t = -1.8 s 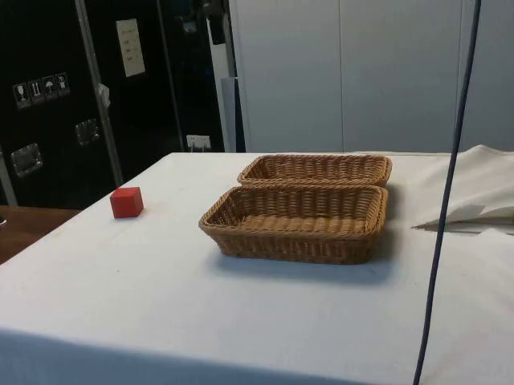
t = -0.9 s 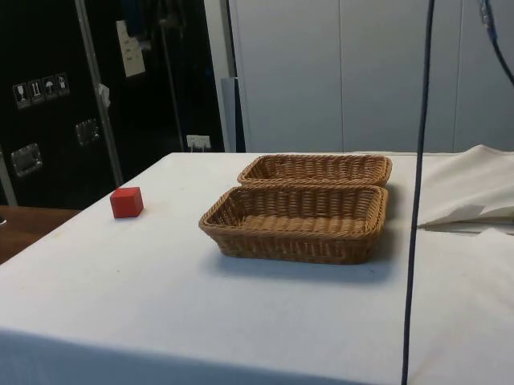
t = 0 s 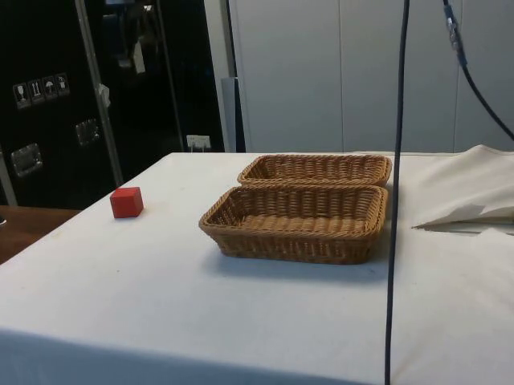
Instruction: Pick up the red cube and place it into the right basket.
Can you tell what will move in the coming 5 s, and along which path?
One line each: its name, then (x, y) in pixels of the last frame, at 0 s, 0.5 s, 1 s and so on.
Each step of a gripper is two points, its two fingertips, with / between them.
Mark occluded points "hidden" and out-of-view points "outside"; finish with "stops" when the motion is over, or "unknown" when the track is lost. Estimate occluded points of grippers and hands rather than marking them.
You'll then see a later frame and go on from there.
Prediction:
black two-finger gripper: (126, 80)/(147, 72) (123, 85)/(145, 77) (117, 101)/(137, 92) (113, 130)/(130, 119) (115, 154)/(130, 141) (113, 168)/(128, 155) (113, 180)/(128, 167) (117, 193)/(132, 179) (122, 204)/(137, 190) (127, 211)/(141, 197) (129, 209)/(143, 194)

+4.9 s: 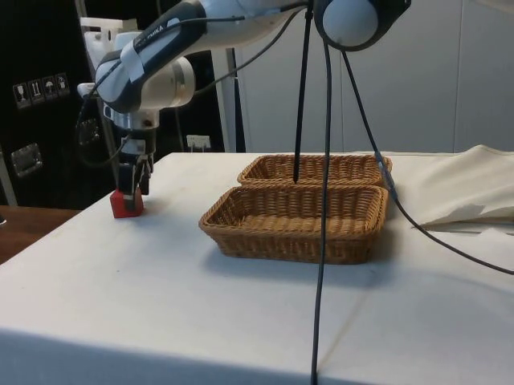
red cube: (127, 202) (127, 198) (126, 194) (126, 189) (125, 176) (125, 163) (120, 148) (114, 138) (115, 139) (119, 140) (121, 141)
black two-finger gripper: (129, 210)/(144, 194) (127, 206)/(139, 193) (125, 203)/(135, 191) (123, 199)/(131, 190) (122, 185)/(130, 177) (121, 172)/(129, 164) (116, 157)/(124, 150) (111, 148)/(119, 141) (111, 149)/(120, 142) (115, 149)/(123, 142) (118, 150)/(126, 143)

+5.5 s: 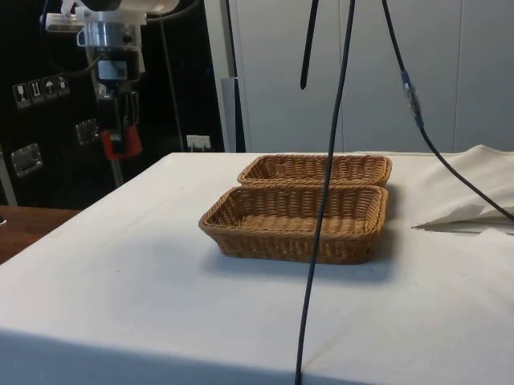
red cube: (122, 143) (121, 147) (124, 144) (132, 140) (138, 143) (141, 149) (144, 151) (157, 154) (177, 155) (191, 150) (204, 140)
black two-finger gripper: (118, 152)/(127, 145) (118, 157)/(126, 149) (122, 153)/(128, 146) (132, 150)/(134, 143) (139, 153)/(139, 145) (141, 159)/(141, 150) (145, 162)/(144, 153) (159, 165)/(156, 156) (179, 166)/(176, 156) (194, 162)/(189, 152) (208, 152)/(201, 142)

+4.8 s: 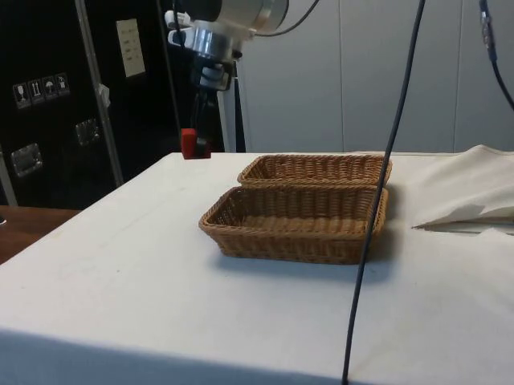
red cube: (196, 144) (216, 135) (236, 134) (258, 133) (277, 140) (294, 157) (307, 170) (312, 175) stops
black two-finger gripper: (199, 156)/(194, 145) (221, 146)/(212, 137) (242, 145)/(232, 136) (264, 144)/(253, 136) (284, 150)/(273, 142) (301, 167)/(289, 158) (312, 178)/(299, 168) (313, 179)/(298, 167) (309, 171)/(293, 157) (305, 152)/(285, 141) (302, 135)/(278, 127)

